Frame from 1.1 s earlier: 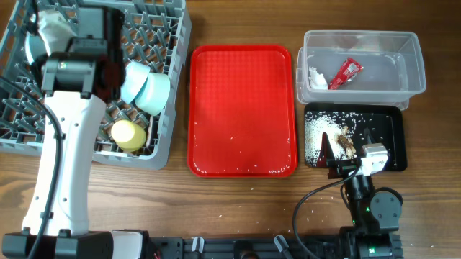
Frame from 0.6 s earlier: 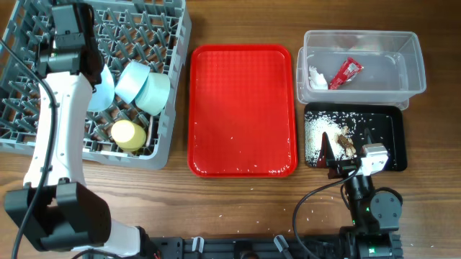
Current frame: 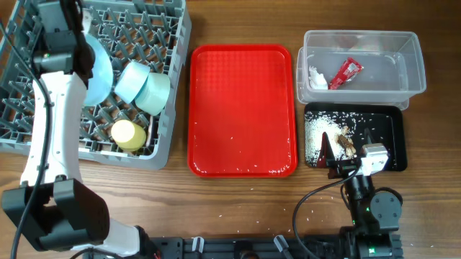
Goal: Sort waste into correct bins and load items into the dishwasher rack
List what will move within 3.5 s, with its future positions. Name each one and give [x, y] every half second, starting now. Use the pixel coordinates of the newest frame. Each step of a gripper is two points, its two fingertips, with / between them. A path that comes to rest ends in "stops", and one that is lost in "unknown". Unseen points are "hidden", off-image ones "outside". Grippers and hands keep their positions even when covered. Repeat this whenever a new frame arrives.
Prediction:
robot's left gripper: [51, 49]/[51, 49] [47, 45]/[47, 45] [20, 42]/[68, 48] [133, 101]/[181, 110] [116, 121]/[162, 131] [144, 133]/[180, 142] [146, 137]/[181, 143] [146, 137]/[181, 143]

